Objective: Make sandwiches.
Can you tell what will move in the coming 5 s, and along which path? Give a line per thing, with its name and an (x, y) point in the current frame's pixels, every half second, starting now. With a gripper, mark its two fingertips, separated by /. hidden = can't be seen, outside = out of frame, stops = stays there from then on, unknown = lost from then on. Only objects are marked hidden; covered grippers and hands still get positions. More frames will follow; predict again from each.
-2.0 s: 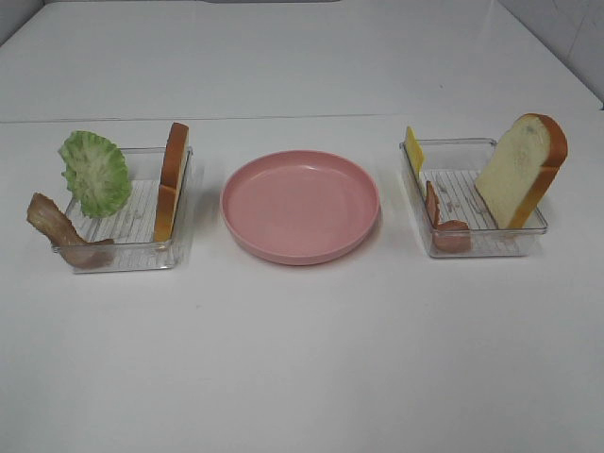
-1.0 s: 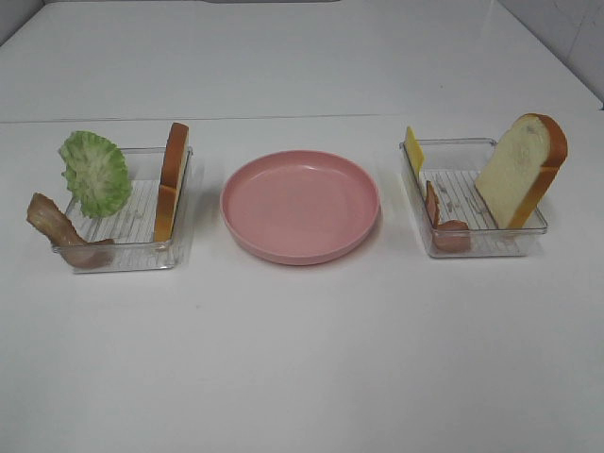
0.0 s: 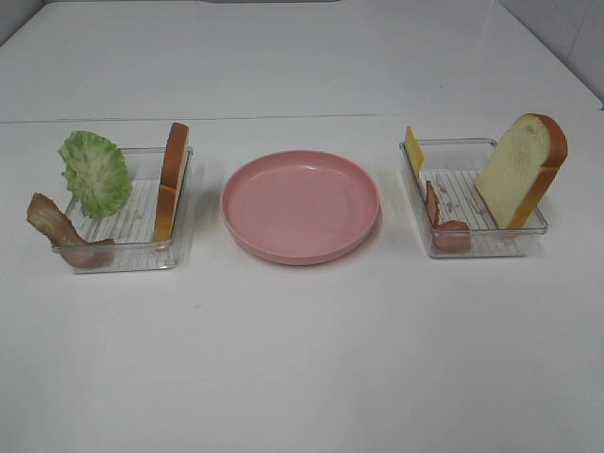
white bread slice: (171, 183) (171, 183) (171, 183) (171, 183) (171, 183) (171, 183) (171, 183) (171, 183) (166, 184) (164, 175) (190, 127)
left gripper: outside outside outside outside (88, 92)/(158, 93) (118, 113)/(184, 117) (148, 134)/(210, 142) (162, 152)/(212, 161) (165, 154)/(195, 162) (162, 142)/(186, 146) (186, 90)/(209, 92)

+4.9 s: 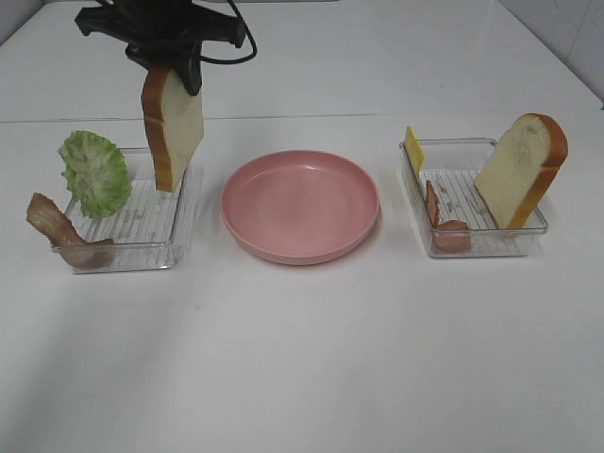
white bread slice: (173, 127) (236, 125) (294, 160) (314, 181) (311, 191) (304, 199) (301, 203) (299, 206) stops
left gripper: (170, 91)/(194, 94) (230, 89)/(250, 87) (284, 127)/(301, 121) (301, 151)/(318, 144) (293, 166)/(321, 159) (280, 181)/(322, 172) (252, 162)/(302, 160) (221, 134)/(275, 142) (184, 111)/(243, 126) (110, 111)/(173, 119) (36, 112)/(103, 113)

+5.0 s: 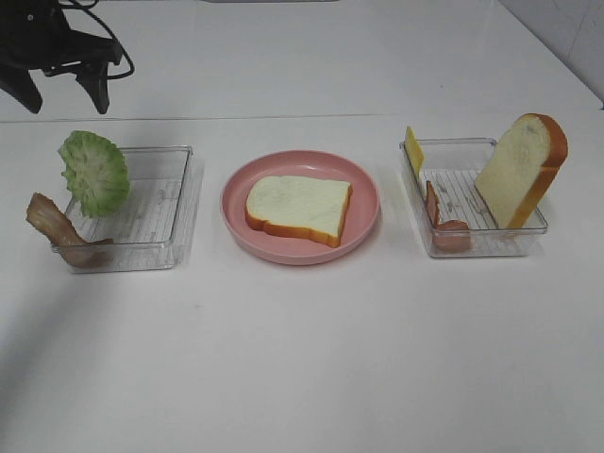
green lettuce leaf: (95, 174) (95, 174) (97, 170) (120, 125) (216, 75) (295, 112) (315, 163) (308, 192) (300, 196) (297, 198) (295, 199)
left gripper: (36, 112)/(103, 113) (51, 153)/(103, 154) (73, 162)/(91, 163) (105, 117)/(112, 118) (203, 69)/(209, 66) (284, 106)/(290, 101) (306, 157)/(312, 152) (291, 183)/(305, 178) (256, 180)/(302, 173) (204, 140)/(259, 138) (151, 99)/(214, 102)

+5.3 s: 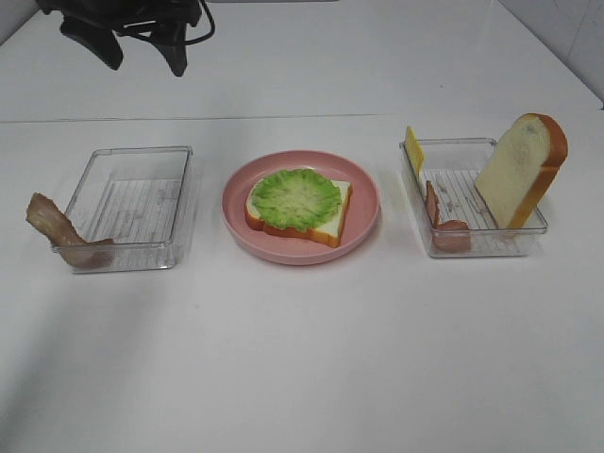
brown bacon strip: (66, 235) (66, 235) (66, 235) (66, 235) (66, 235) (68, 236) (79, 209) (157, 111) (253, 95) (324, 148) (337, 172)
left gripper: (115, 69)/(179, 76) (28, 118)/(100, 124) (10, 179)/(74, 183) (7, 216)/(66, 216) (24, 217)/(76, 216) (41, 221)/(65, 221) (67, 191)/(74, 192) (146, 90)/(153, 87) (247, 73)/(253, 66) (321, 126)/(327, 118) (332, 152)/(338, 145)

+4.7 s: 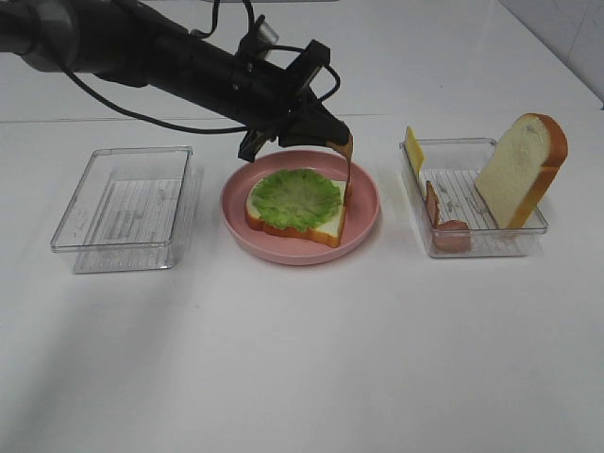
brown bacon strip: (345, 168) (333, 172) (324, 173) (312, 195) (293, 188) (286, 190) (282, 193) stops
left gripper: (343, 145)/(348, 138) (327, 154)/(333, 146) (311, 157)/(317, 150) (284, 184)/(291, 177) (269, 176)/(276, 170) (254, 178)/(273, 173) (238, 184)/(284, 170) (182, 130)/(245, 127) (61, 47)/(141, 63) outside outside

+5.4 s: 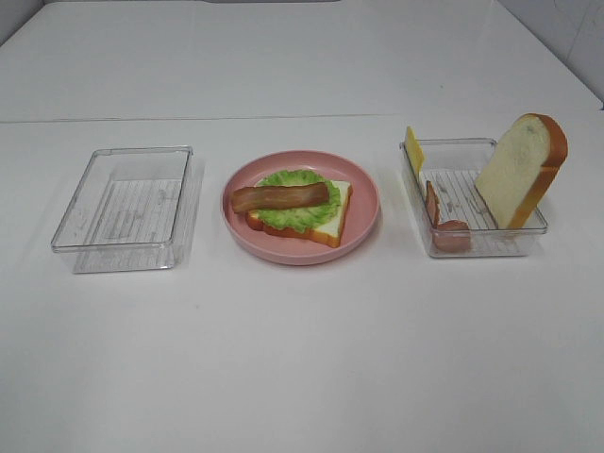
reddish bacon strip: (444, 221) (444, 221) (444, 221) (444, 221) (444, 221) (444, 221) (444, 221) (444, 221) (444, 221) (420, 181) (386, 127)
right gripper: outside outside outside outside (524, 127)/(589, 132) (449, 147)/(495, 148) (427, 178)/(474, 178) (409, 206)/(453, 206) (424, 207)/(437, 207) (412, 162)/(418, 164) (391, 99)/(397, 104)

